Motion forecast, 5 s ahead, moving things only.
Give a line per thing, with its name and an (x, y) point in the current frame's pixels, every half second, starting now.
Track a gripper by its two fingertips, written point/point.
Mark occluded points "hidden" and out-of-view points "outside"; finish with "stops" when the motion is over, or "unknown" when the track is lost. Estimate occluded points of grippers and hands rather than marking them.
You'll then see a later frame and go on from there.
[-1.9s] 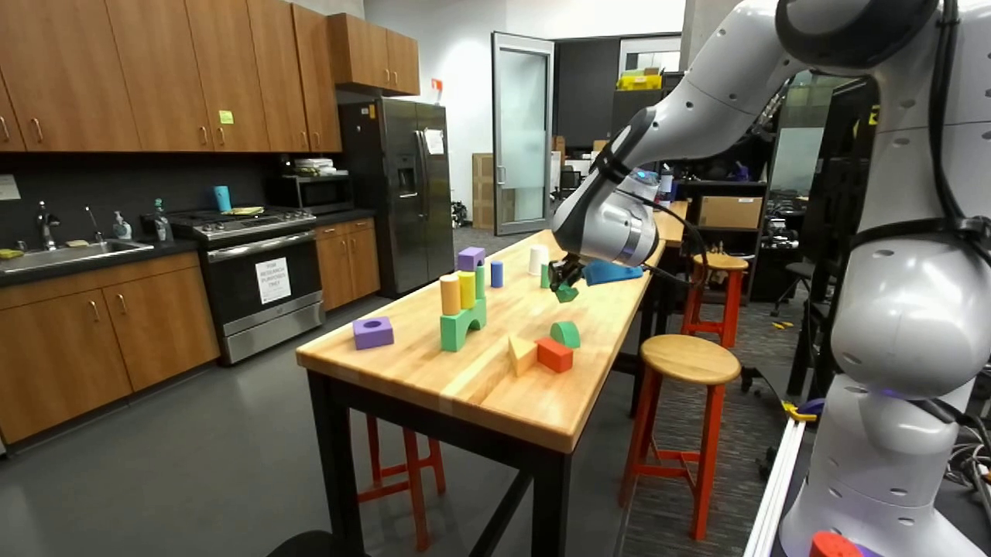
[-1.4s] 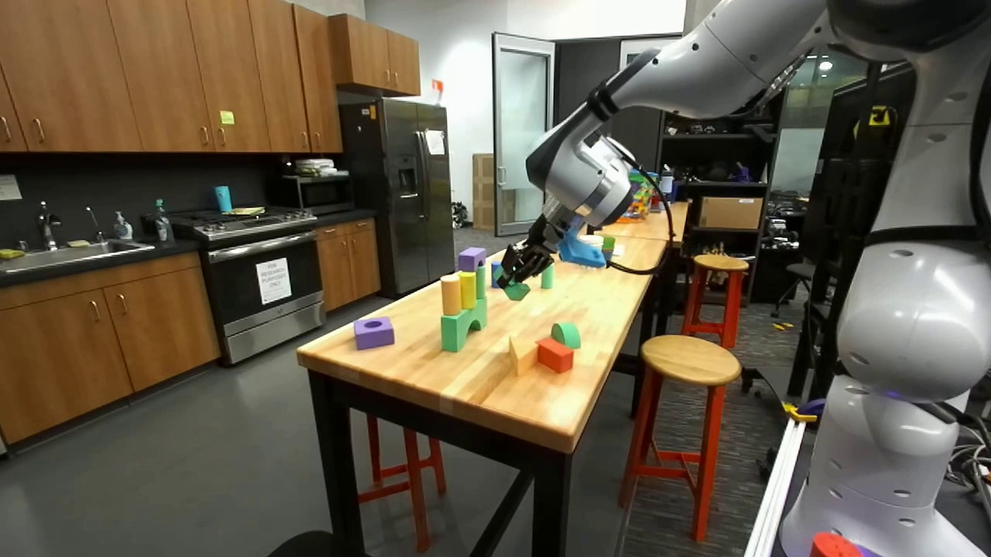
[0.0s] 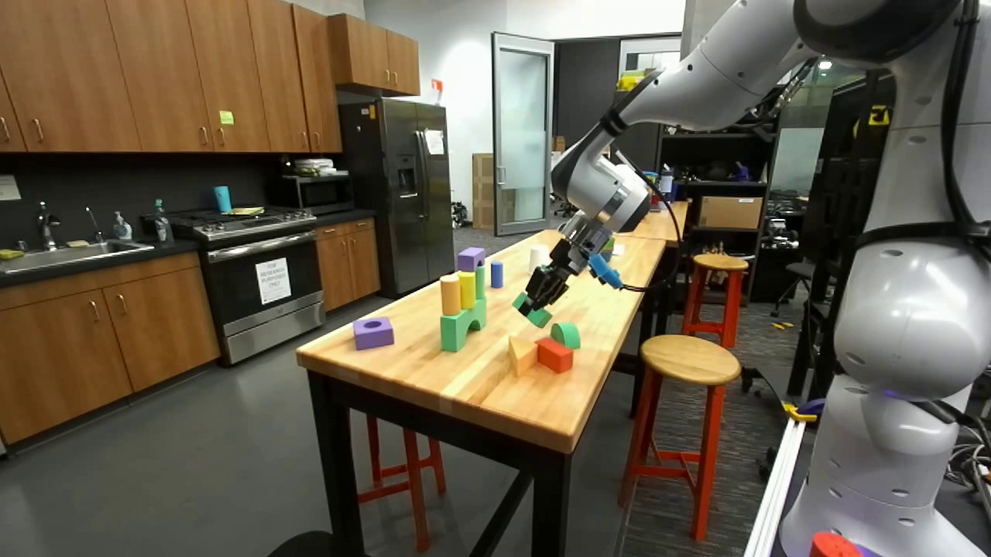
gripper: (528, 318)/(521, 316) (527, 320)/(520, 317) (524, 318)/(519, 309) (528, 315)/(524, 305) (538, 317)/(534, 307) (538, 319)/(534, 309) (537, 337)/(532, 327) (531, 327)/(526, 317) (528, 318)/(523, 308) (526, 307)/(522, 296) (526, 307)/(521, 296)

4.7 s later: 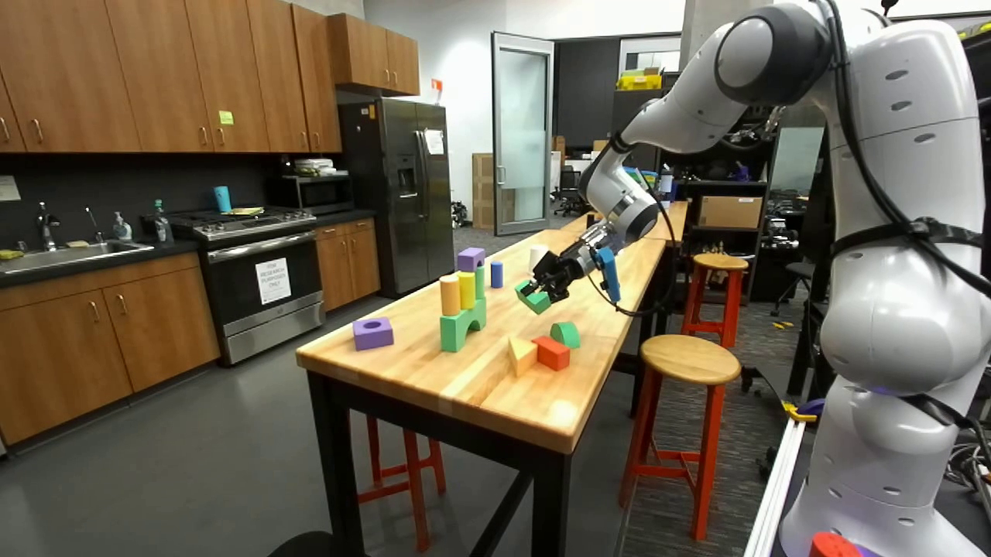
green notched block: (533, 296) (531, 298) (530, 300) (531, 297) (532, 293) (533, 292) (533, 292) (514, 315) (499, 333) stops

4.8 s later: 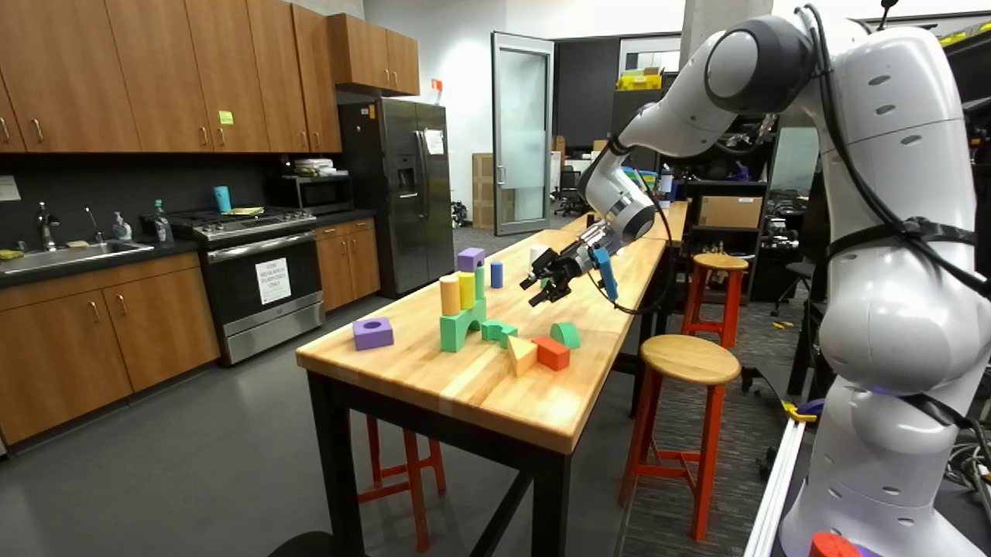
gripper: (528, 305)/(521, 289) (532, 308)/(522, 288) (552, 312)/(538, 302) (570, 302)/(557, 300) (590, 286)/(585, 284) (592, 287)/(588, 285) (624, 287)/(631, 289) (648, 275)/(655, 277) (634, 274)/(639, 276) (618, 273)/(624, 278) (611, 273)/(618, 278)

